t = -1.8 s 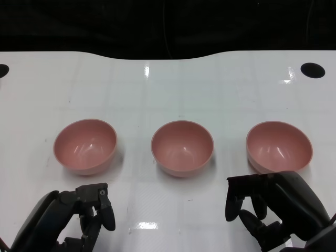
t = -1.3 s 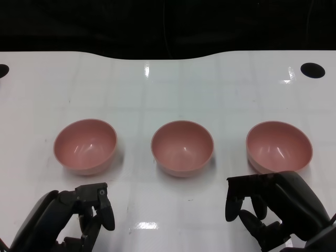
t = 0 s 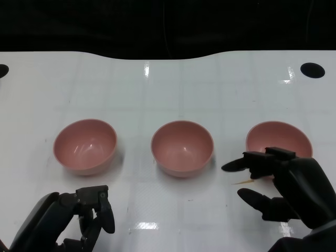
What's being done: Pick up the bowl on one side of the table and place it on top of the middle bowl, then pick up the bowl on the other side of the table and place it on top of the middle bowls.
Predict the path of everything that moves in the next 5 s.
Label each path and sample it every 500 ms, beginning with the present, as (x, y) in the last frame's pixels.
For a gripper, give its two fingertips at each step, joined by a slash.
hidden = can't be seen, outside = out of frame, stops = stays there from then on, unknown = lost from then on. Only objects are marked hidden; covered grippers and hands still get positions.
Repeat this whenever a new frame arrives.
pink bowl: (279, 149) (279, 149) (279, 149) (279, 149) (280, 146) (280, 143) (282, 123) (255, 95) (221, 99) (194, 111) (181, 132)
left gripper: (100, 217)/(111, 233) (101, 216)/(113, 231) (102, 215)/(114, 230) (104, 214)/(116, 229) (107, 215)/(118, 228) (109, 215)/(120, 227) (110, 215)/(120, 226) (110, 216)/(121, 227) (110, 216)/(121, 227) (110, 216)/(121, 227) (113, 214)/(123, 226)
right gripper: (238, 191)/(222, 168) (247, 187)/(234, 153) (256, 184)/(246, 138) (263, 180)/(256, 127) (264, 177)/(257, 138) (264, 173)/(258, 148) (265, 153)/(262, 135) (239, 131)/(239, 115) (210, 137)/(208, 121) (188, 150)/(185, 131) (184, 167)/(175, 149)

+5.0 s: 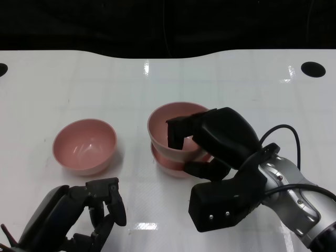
pink bowl: (181, 132) (182, 139) (182, 145) stops
left gripper: (113, 214)/(123, 226) (114, 215)/(124, 227) (114, 217)/(125, 228) (115, 216)/(126, 227) (115, 216)/(126, 226) (114, 213)/(124, 219) (119, 213)/(129, 188) (121, 208)/(127, 156) (111, 195)/(115, 136) (107, 191)/(110, 133) (101, 188)/(104, 144)
right gripper: (184, 167)/(175, 149) (183, 173)/(168, 143) (183, 179)/(162, 137) (196, 187)/(175, 134) (215, 198)/(195, 137) (227, 203)/(207, 160) (236, 196)/(217, 187) (243, 192)/(230, 205) (245, 192)/(236, 209) (246, 194)/(235, 210) (245, 198)/(234, 215)

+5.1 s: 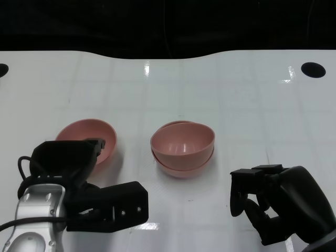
pink bowl: (182, 146) (182, 146) (183, 147) (188, 147) (191, 147) (191, 147) (191, 147) (189, 143) (189, 141) stops
pink bowl: (85, 147) (84, 151) (90, 148) (122, 131) (150, 107) (175, 97) (193, 111) (189, 131) (187, 139) stops
pink bowl: (182, 149) (182, 149) (183, 149) (188, 151) (191, 152) (191, 152) (191, 152) (189, 151) stops
left gripper: (100, 188)/(103, 146) (100, 185)/(103, 159) (102, 179)/(104, 163) (115, 159)/(116, 148) (131, 135)/(133, 131) (152, 124)/(157, 121) (167, 139)/(171, 137) (167, 160)/(177, 152) (165, 169)/(181, 137) (160, 173)/(178, 113) (148, 188)/(154, 135)
right gripper: (245, 200)/(234, 216) (244, 200)/(233, 216) (242, 200)/(230, 216) (242, 201)/(230, 217) (241, 203)/(229, 218) (240, 204)/(228, 219) (240, 204)/(228, 220) (238, 206)/(226, 222) (235, 206)/(223, 222) (234, 207)/(222, 224) (236, 210)/(224, 227)

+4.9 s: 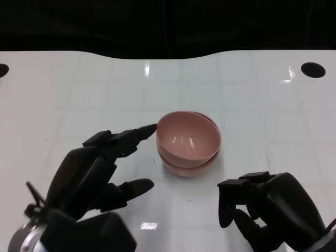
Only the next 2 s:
left gripper: (154, 183)/(158, 125) (126, 209)/(138, 172) (108, 225)/(125, 204) (100, 218)/(119, 209) (89, 205)/(114, 209)
right gripper: (235, 210)/(223, 227) (241, 209)/(229, 226) (245, 207)/(233, 224) (244, 205)/(233, 221) (245, 204)/(233, 220)

